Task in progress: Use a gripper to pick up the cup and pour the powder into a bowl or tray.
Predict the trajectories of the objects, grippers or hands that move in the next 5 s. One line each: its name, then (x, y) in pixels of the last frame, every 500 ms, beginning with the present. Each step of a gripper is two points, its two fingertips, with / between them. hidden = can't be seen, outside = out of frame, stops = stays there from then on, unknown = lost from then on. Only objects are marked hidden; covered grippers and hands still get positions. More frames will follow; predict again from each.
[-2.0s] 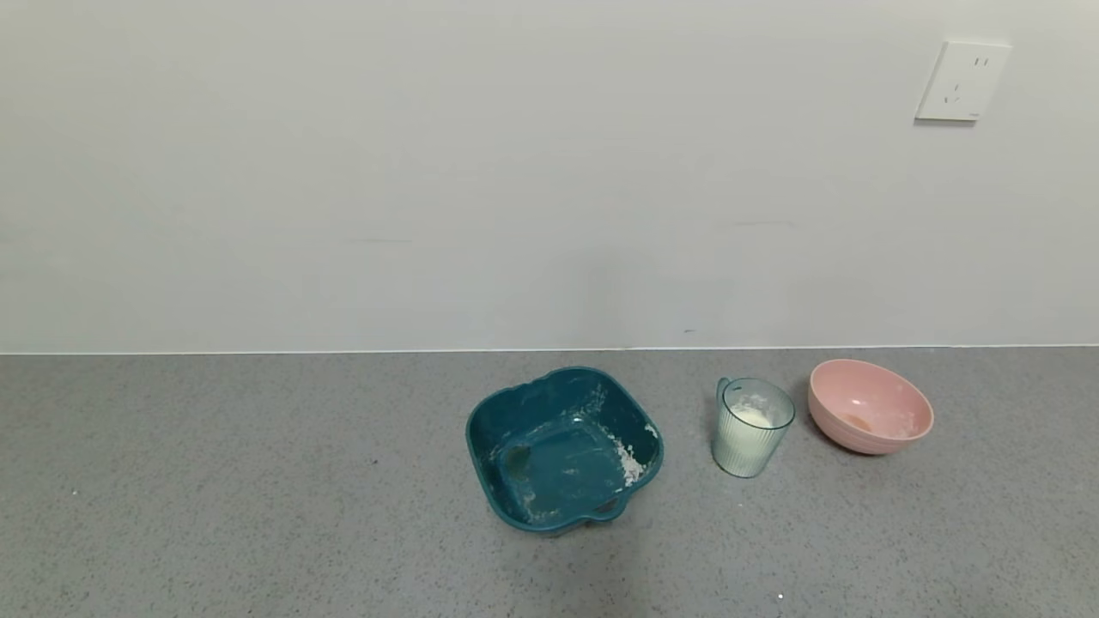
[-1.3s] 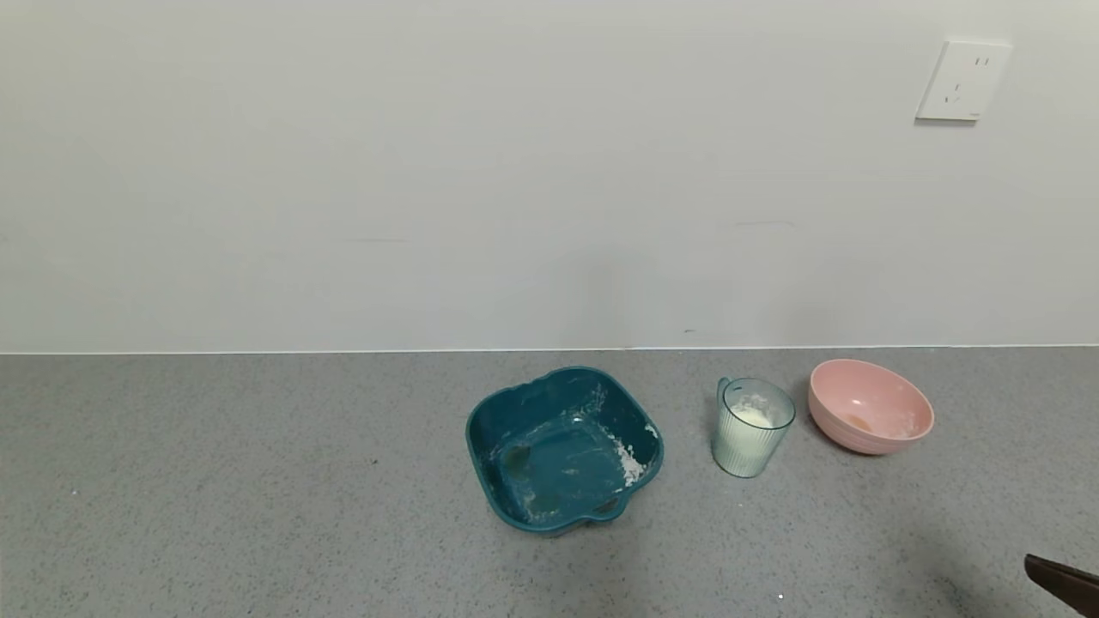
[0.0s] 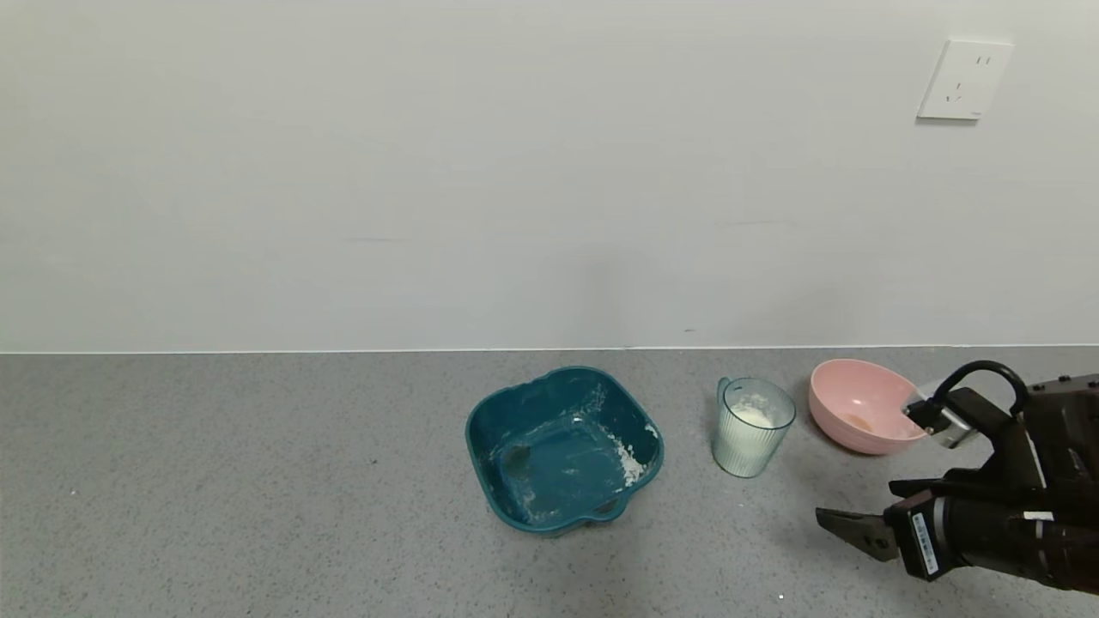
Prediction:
clear ribbed cup of white powder: (752, 427) (752, 427) (752, 427) (752, 427) (752, 427) (752, 426) (752, 424) (754, 424) (752, 417) (770, 385) (826, 348)
robot's right gripper: (823, 513)/(893, 485) (788, 490)/(854, 465) (760, 471)/(823, 450) (745, 460)/(806, 442) (731, 452)/(790, 435) (720, 440)/(777, 424) (718, 434)/(774, 419) (721, 434)/(765, 421) (719, 428)/(763, 415) (732, 397)/(780, 384) (785, 357)/(837, 348)

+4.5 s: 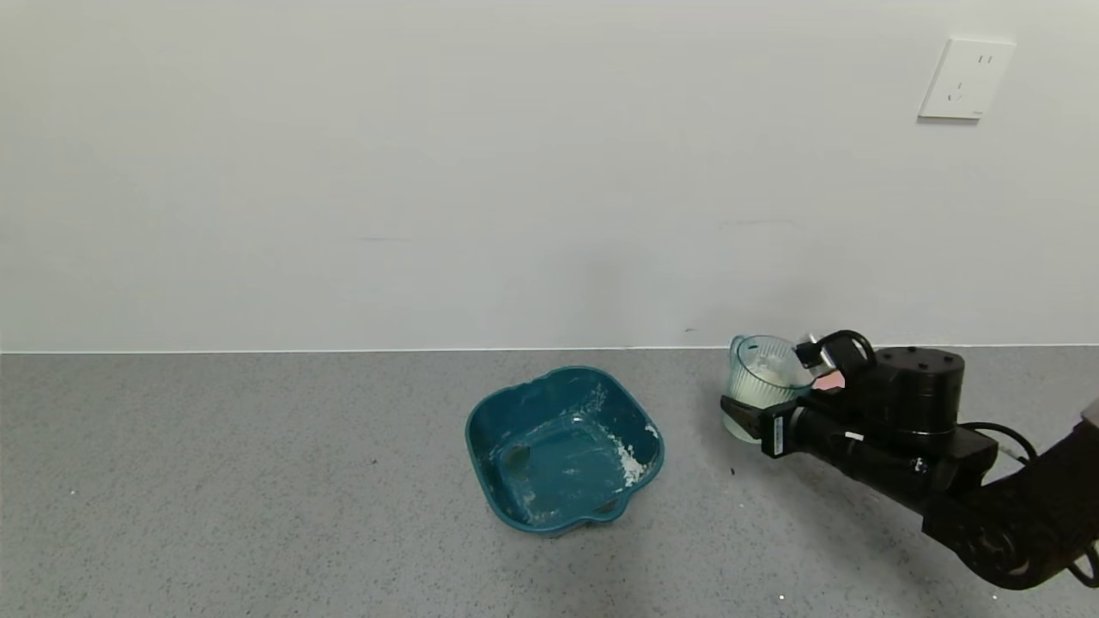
clear ribbed cup of white powder: (766, 388) (822, 349) (884, 335) (916, 328) (955, 328) (969, 329) (972, 336) (968, 339) (982, 333) (990, 329) (990, 328)
robot's right gripper: (730, 399)/(778, 386) (782, 358)/(833, 349) (836, 346)/(890, 338) (870, 339)/(929, 330) (908, 341)/(969, 330) (926, 348)/(989, 331) (937, 359)/(1000, 335) (940, 368)/(997, 333) (964, 363)/(1017, 320) (981, 355)/(1026, 307) (993, 351)/(1026, 297)

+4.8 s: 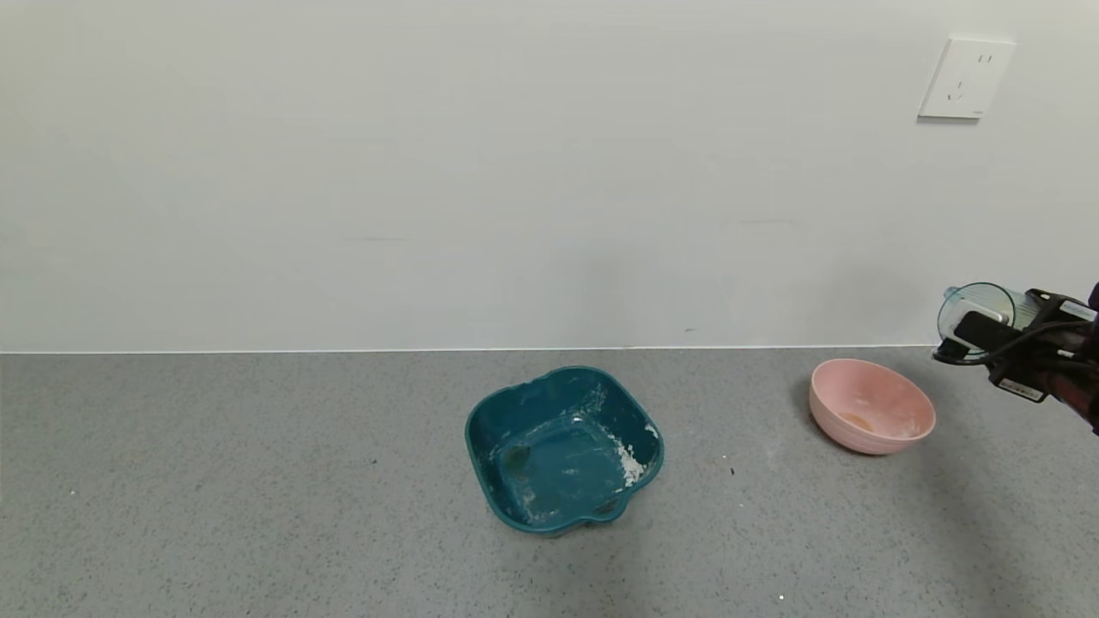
clear ribbed cup of white powder: (994, 324) (985, 333) (966, 339) (957, 344) (954, 348) (951, 352) (974, 338) (993, 325) (1002, 301) (983, 286) (904, 300)
robot's right gripper: (990, 350)/(1029, 299) (994, 351)/(1016, 296) (982, 348)/(992, 292) (970, 358)/(973, 303) (973, 361)/(975, 306) (975, 362)/(977, 306) (991, 353)/(1002, 296) (1002, 348)/(1035, 292) (1000, 325)/(1064, 276) (952, 308)/(1026, 269) (867, 318)/(937, 288)

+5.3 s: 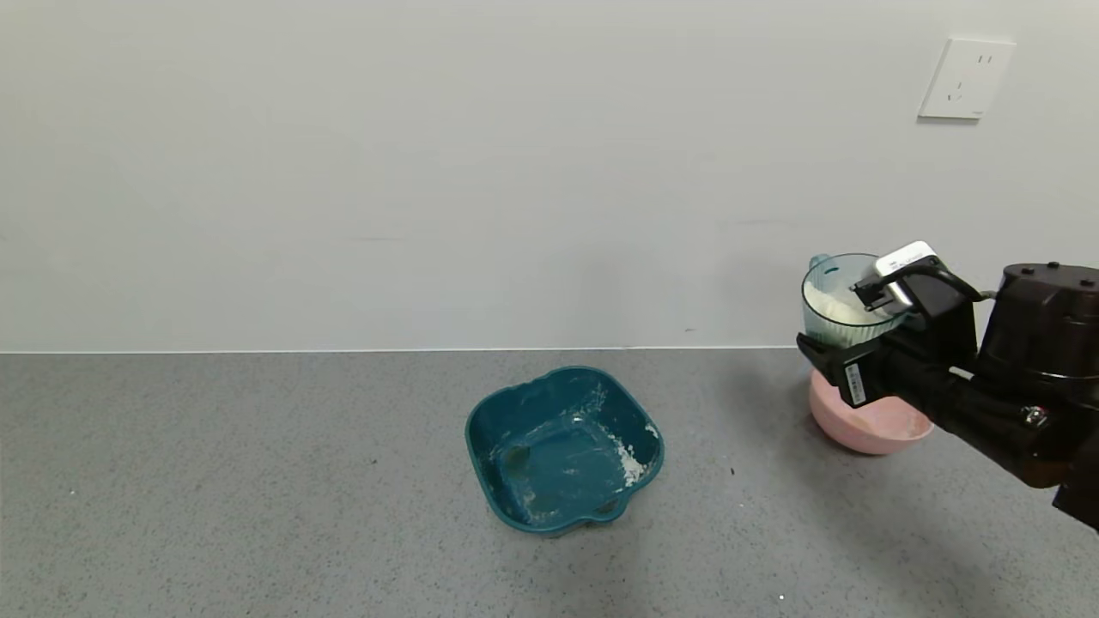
clear ribbed cup of white powder: (850, 316) (782, 352) (759, 378) (758, 400) (757, 421) (760, 429) (761, 433) stops
robot's right gripper: (809, 338)/(874, 309) (736, 380)/(794, 349) (717, 394)/(771, 369) (720, 427)/(772, 409) (729, 436)/(781, 421) (733, 443)/(785, 428) (728, 448)/(790, 430) (732, 457)/(797, 436) (750, 473)/(820, 450) (787, 490)/(865, 466) (829, 513)/(915, 488)

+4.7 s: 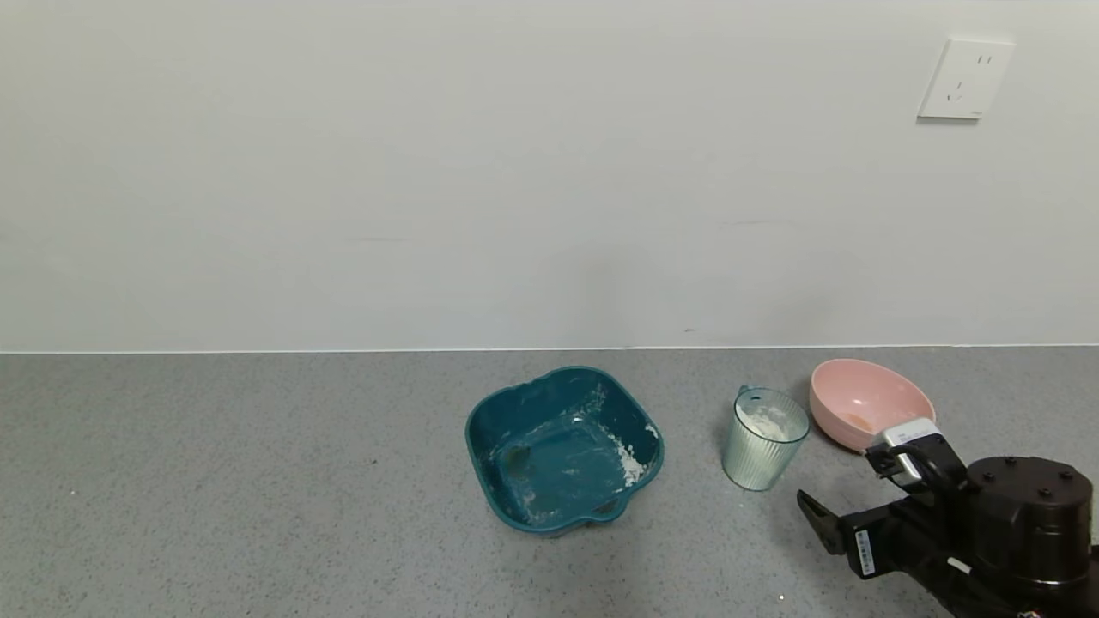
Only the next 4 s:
robot's right gripper: (806, 495)/(888, 471) (856, 526)/(949, 502) (917, 529)/(1023, 510) (1018, 566)/outside outside outside outside outside outside

